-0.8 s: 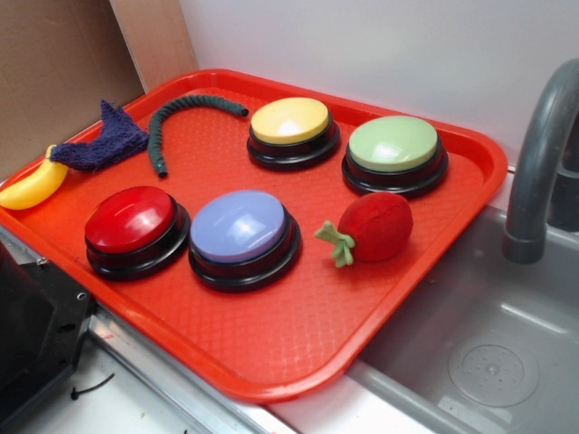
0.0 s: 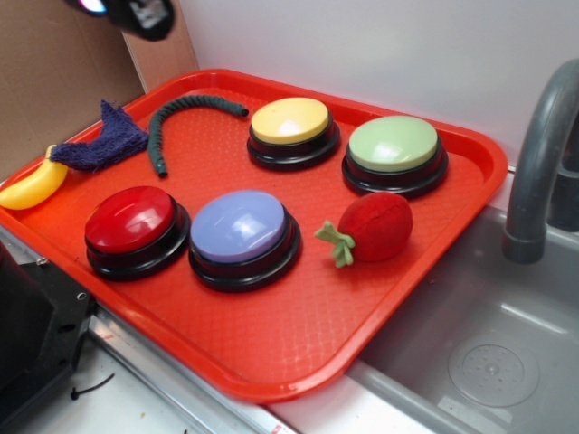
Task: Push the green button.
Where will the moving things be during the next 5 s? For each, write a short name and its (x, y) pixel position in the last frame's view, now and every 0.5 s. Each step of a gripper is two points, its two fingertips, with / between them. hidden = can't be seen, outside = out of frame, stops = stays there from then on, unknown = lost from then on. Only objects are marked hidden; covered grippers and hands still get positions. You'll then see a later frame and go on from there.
robot's right gripper: (119, 9)/(166, 24) (145, 12)/(192, 28) (257, 57)/(300, 84) (306, 90)/(357, 113) (362, 109)/(415, 131) (380, 123)/(430, 147) (365, 114)/(415, 140) (351, 93)/(401, 120) (338, 71)/(390, 99) (330, 51)/(384, 77) (308, 40)/(363, 65)

